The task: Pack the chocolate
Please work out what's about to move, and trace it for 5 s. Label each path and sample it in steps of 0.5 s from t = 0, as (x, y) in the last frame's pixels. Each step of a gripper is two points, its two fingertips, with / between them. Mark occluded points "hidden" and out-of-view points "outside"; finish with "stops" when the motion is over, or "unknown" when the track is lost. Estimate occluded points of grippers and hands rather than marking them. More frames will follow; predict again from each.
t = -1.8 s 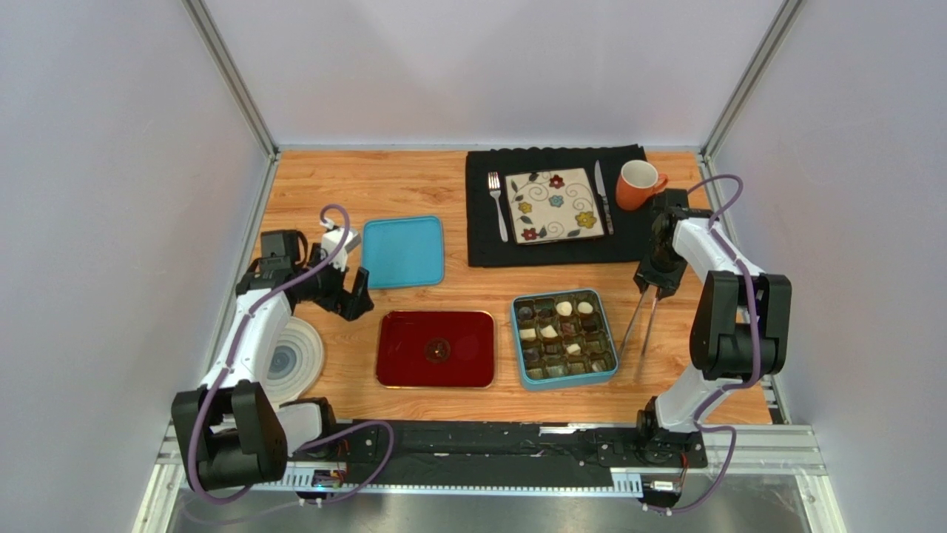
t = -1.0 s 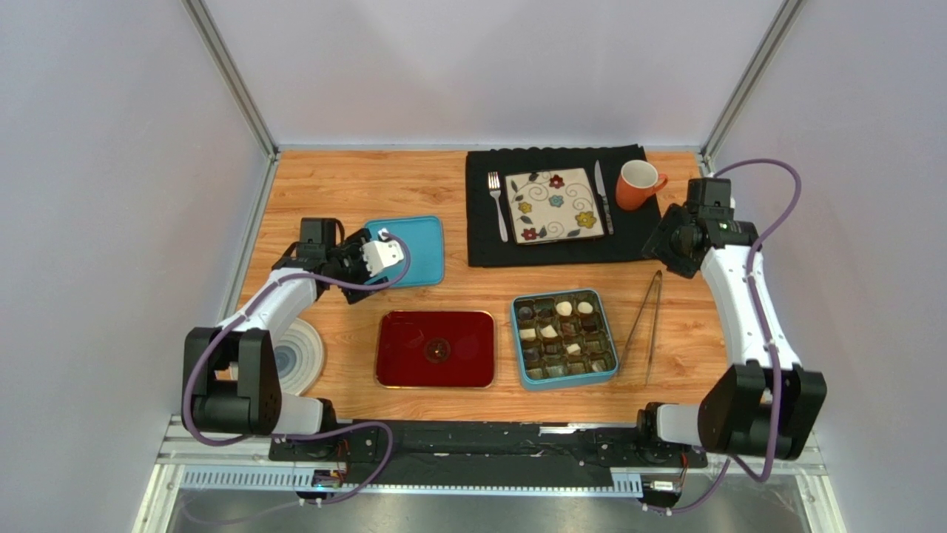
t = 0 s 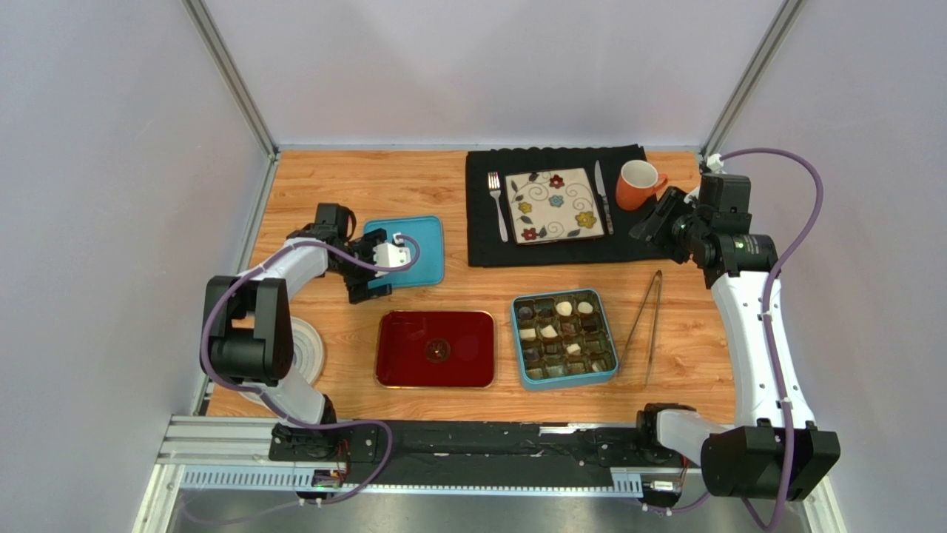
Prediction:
blue tin lid: (402, 252) (403, 251) (403, 251) (399, 245) (417, 195) (451, 218) (478, 255) (487, 274) (491, 279) (495, 281) (519, 271)
robot's left gripper: (376, 260)/(379, 296) (376, 267)/(378, 298) (374, 288)/(374, 288) (371, 281)/(371, 281) (401, 240)/(401, 240) (419, 249)/(419, 249) (444, 287)/(444, 287) (448, 295)/(448, 295) (449, 298)/(449, 298) (450, 279)/(448, 281) (411, 178)/(404, 190)
robot's right gripper: (633, 232)/(649, 241) (632, 229)/(643, 235) (621, 231)/(631, 236) (602, 244)/(612, 247) (584, 278)/(601, 281) (566, 271)/(600, 243) (553, 252)/(570, 209) (552, 284)/(548, 240) (528, 271)/(522, 239) (533, 273)/(531, 270) (546, 274)/(545, 272)

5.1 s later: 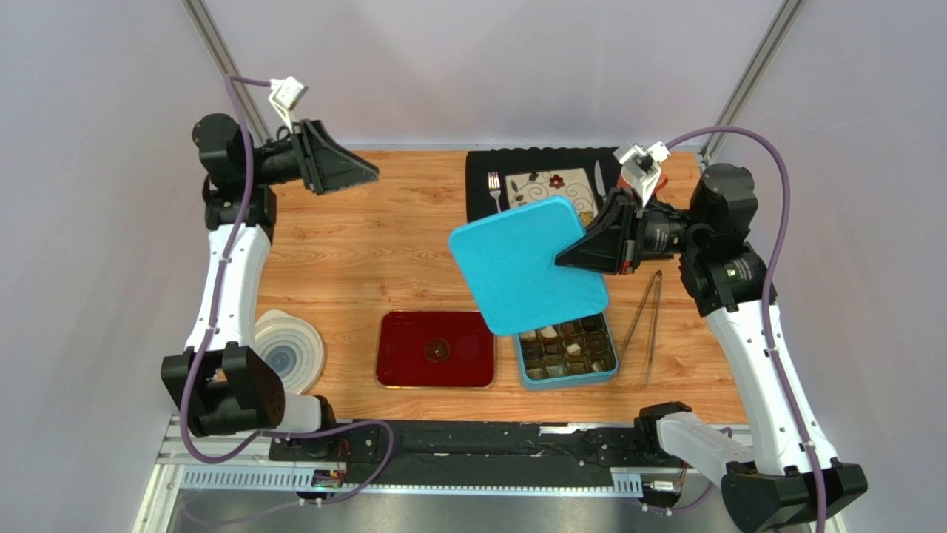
blue tin lid: (528, 266) (556, 281) (560, 304) (566, 323) (557, 337) (555, 338) (555, 338) (555, 338) (554, 338) (542, 338) (526, 336)
blue tin of chocolates: (564, 339) (564, 339) (564, 339) (564, 339) (564, 339) (564, 339) (564, 339) (564, 339) (563, 339) (551, 339) (535, 338)
metal tongs: (644, 327) (644, 327) (644, 327) (644, 327) (644, 327) (644, 327) (644, 327) (644, 327) (640, 326) (623, 322) (610, 321)
robot's left gripper: (381, 168)/(380, 173) (369, 264)/(398, 280) (366, 279)/(394, 297) (368, 280)/(396, 300) (370, 283)/(397, 303) (375, 282)/(401, 302) (385, 285)/(410, 307) stops
robot's right gripper: (555, 256)/(555, 255) (580, 260)/(581, 262) (579, 293)/(580, 295) (590, 316)/(593, 320) (592, 323)/(612, 343) (614, 316)/(637, 337) (633, 334)/(638, 339) (627, 352)/(628, 353) (620, 352)/(622, 354) (601, 354)/(602, 355) (585, 356)/(586, 357)

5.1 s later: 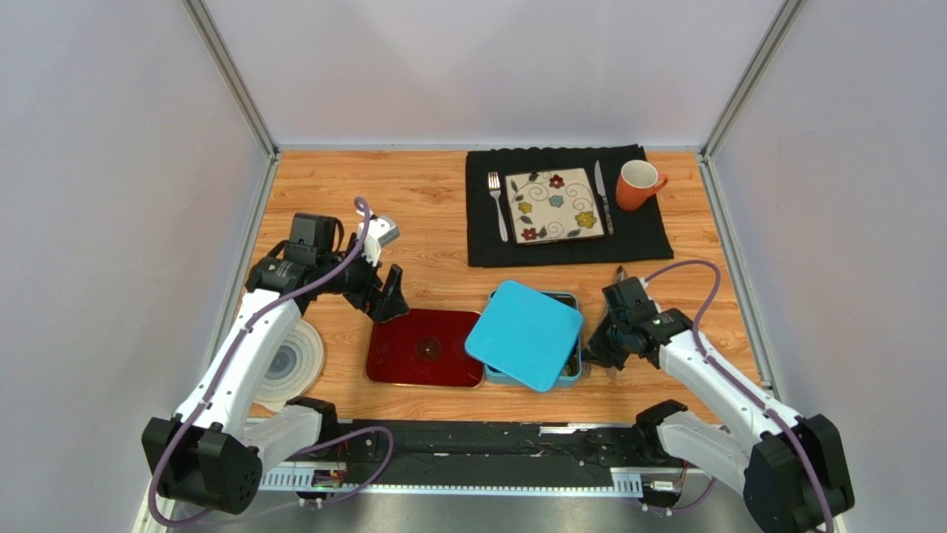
robot's left gripper: (384, 286)/(409, 308) (381, 288)/(407, 311) (379, 288)/(405, 311) (380, 288)/(406, 311) (395, 276)/(422, 300) (413, 278)/(438, 305) (427, 296)/(449, 326) (426, 302)/(447, 334) (430, 312)/(449, 344) (434, 316)/(453, 349) (443, 310)/(462, 343)
robot's right gripper: (581, 355)/(583, 356) (566, 346)/(568, 348) (583, 339)/(588, 343) (593, 332)/(598, 336) (580, 311)/(585, 314) (578, 322)/(582, 324) (575, 331)/(578, 333) (568, 330)/(572, 332) (566, 323)/(569, 326) stops

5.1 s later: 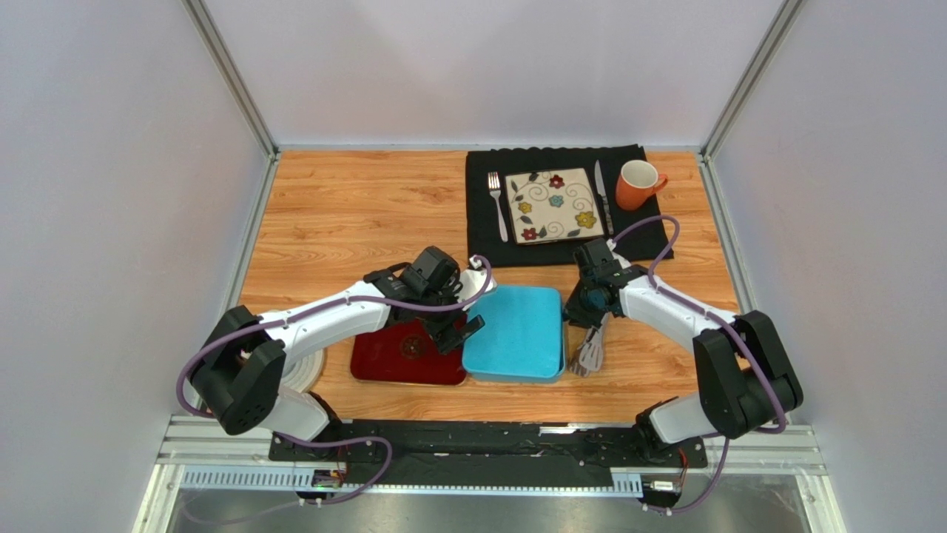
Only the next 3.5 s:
robot's left gripper: (444, 311)/(462, 344) (454, 309)/(472, 342) (439, 297)/(459, 330) (428, 322)/(442, 356) (449, 317)/(462, 353) (452, 315)/(465, 351) (455, 309)/(468, 345) (422, 262)/(445, 295)
robot's right gripper: (565, 318)/(568, 320) (564, 318)/(568, 321) (570, 323)/(574, 325) (570, 324)/(574, 326) (565, 334)/(569, 337) (563, 336)/(567, 338) (592, 327)/(595, 329) (604, 285)/(615, 291)

